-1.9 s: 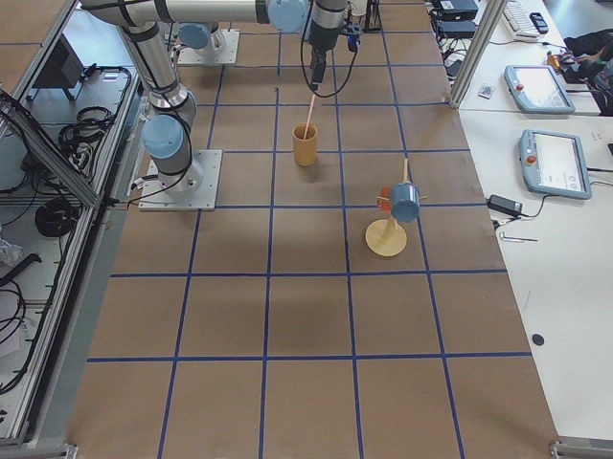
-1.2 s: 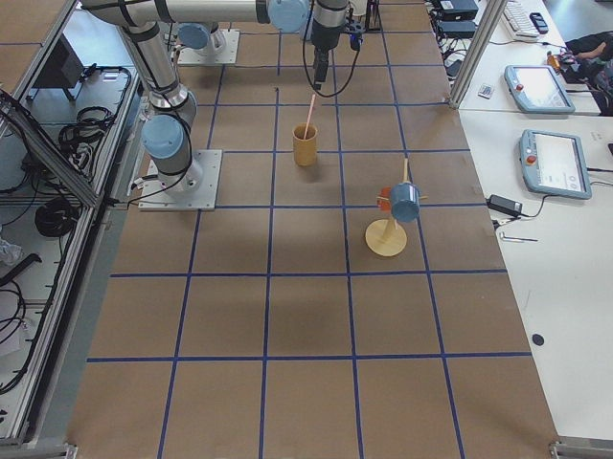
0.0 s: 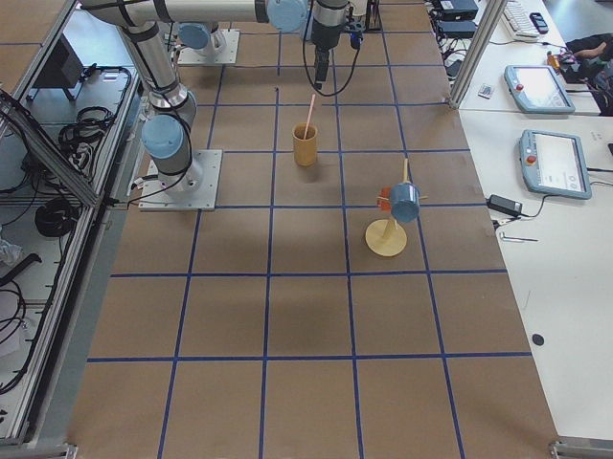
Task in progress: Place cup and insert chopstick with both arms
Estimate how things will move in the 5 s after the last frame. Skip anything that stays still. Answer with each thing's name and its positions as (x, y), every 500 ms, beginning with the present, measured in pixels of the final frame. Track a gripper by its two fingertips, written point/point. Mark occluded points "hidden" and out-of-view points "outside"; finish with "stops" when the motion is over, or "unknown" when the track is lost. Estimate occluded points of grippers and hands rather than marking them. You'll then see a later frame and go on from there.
light blue cup: hidden hidden hidden hidden hidden hidden hidden (306, 26) (304, 32) (303, 37) (302, 40)
robot's left gripper: outside outside outside outside outside outside/(311, 7) (310, 5)/(308, 13) (306, 12)/(305, 18) (306, 16)/(306, 17) (305, 20)/(305, 21) (301, 48)/(301, 48)
robot's right gripper: (318, 70)/(318, 88) (318, 70)/(318, 89) (318, 70)/(318, 89) (317, 70)/(317, 89) (314, 77)/(313, 96) (325, 85)/(317, 103) (344, 94)/(326, 108) (340, 102)/(317, 110) (335, 99)/(313, 105) (322, 102)/(305, 105) (315, 102)/(307, 104)

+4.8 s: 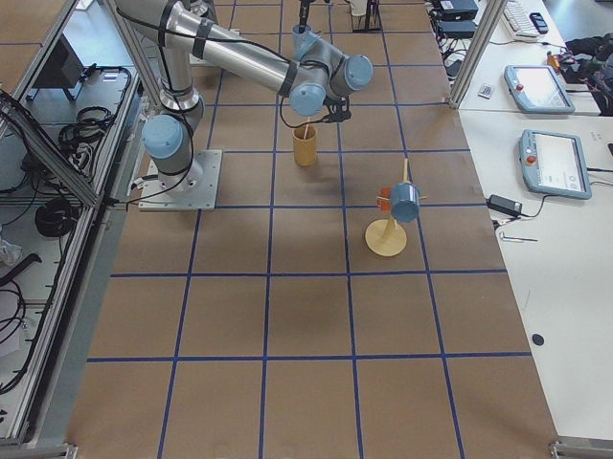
pink chopstick: (308, 125) (314, 128) (315, 125) (315, 117) (320, 97) (324, 80) (326, 60) (328, 41) (321, 46) (314, 50) (309, 58)
light blue cup: (302, 40) hidden hidden (300, 88) stops
robot's left gripper: (301, 37)/(301, 37) (301, 63)/(301, 64) (298, 73)/(298, 74) (297, 77)/(298, 77) (297, 80)/(298, 81) (299, 79)/(300, 83) (314, 45)/(314, 56) (326, 0)/(326, 12) outside outside outside
robot's right gripper: (318, 102)/(305, 105) (313, 101)/(311, 102) (314, 96)/(313, 96) (314, 83)/(312, 83) (319, 64)/(318, 64) (327, 46)/(326, 46) (334, 24)/(332, 24) (332, 8)/(330, 8) (324, 9)/(323, 9) (316, 16)/(314, 16) (311, 22)/(309, 22)

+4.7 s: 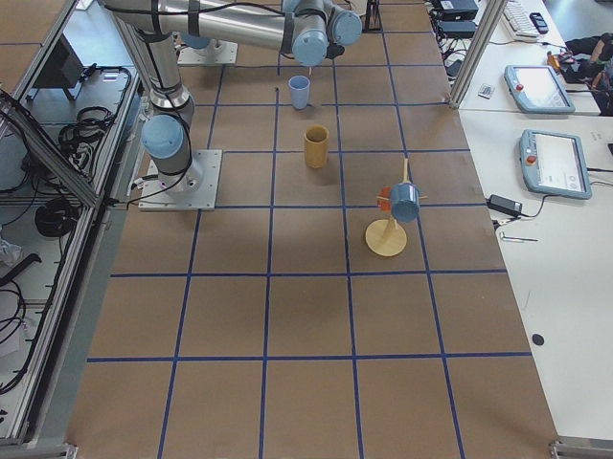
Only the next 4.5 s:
pink chopstick: (312, 52) (308, 60) (307, 67) (306, 74) (306, 80) (306, 83) stops
robot's right gripper: (314, 18)/(312, 18) (310, 24)/(308, 25) (307, 29)/(305, 30) (305, 32)/(303, 32) (317, 29)/(297, 32) (335, 31)/(311, 40) (333, 44)/(317, 60) (326, 52)/(324, 70) stops

